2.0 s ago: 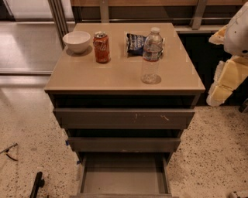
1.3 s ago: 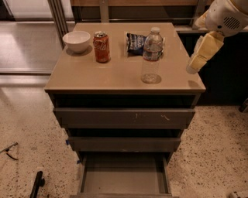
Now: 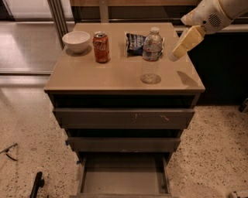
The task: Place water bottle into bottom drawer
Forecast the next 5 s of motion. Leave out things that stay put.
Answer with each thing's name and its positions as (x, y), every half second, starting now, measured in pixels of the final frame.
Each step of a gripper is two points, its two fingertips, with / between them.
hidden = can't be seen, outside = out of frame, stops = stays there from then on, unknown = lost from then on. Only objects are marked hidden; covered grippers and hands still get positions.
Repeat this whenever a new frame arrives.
clear plastic water bottle: (152, 56) (152, 56) (152, 56) (152, 56) (152, 56) (152, 56) (151, 56) (150, 56) (149, 55) (153, 59) (158, 63)
robot gripper with yellow fingers: (172, 58)/(182, 20) (162, 57)/(173, 22) (154, 57)/(164, 23) (147, 57)/(158, 23) (142, 58)/(153, 24) (138, 58)/(149, 27) (137, 55)/(145, 32) (136, 52)/(142, 35) (136, 49)/(139, 38) (140, 52)/(144, 39) (143, 54)/(148, 40)

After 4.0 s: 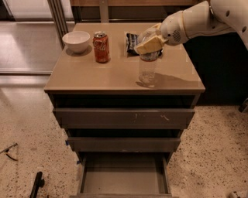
clear plastic water bottle: (149, 55) (153, 59) (158, 63) (161, 81) (159, 90) (152, 124) (147, 144) (145, 154) (142, 162) (139, 170) (138, 172)
robot gripper with yellow fingers: (136, 49)/(139, 38) (140, 52)/(144, 39) (143, 54)/(148, 40) (146, 74)/(150, 58) (144, 82)/(148, 67) (139, 119)/(142, 104) (136, 140)/(139, 125) (134, 150)/(137, 136) (132, 160)/(134, 146) (130, 169)/(131, 156) (129, 172)/(130, 159)

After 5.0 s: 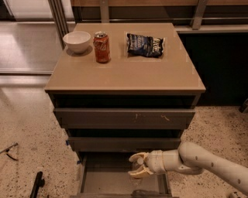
clear plastic water bottle: (138, 172) (137, 174) (136, 175) (136, 176) (135, 176) (134, 176) (133, 175) stops
robot gripper with yellow fingers: (129, 172)/(130, 159) (129, 175)/(130, 162) (129, 176)/(130, 163) (129, 176)/(130, 164) (129, 176)/(129, 164) (128, 175)/(128, 164) (127, 175)/(128, 164) (127, 175)/(128, 164) (127, 175)/(128, 164) (127, 175)/(128, 163) (130, 181)/(131, 158)

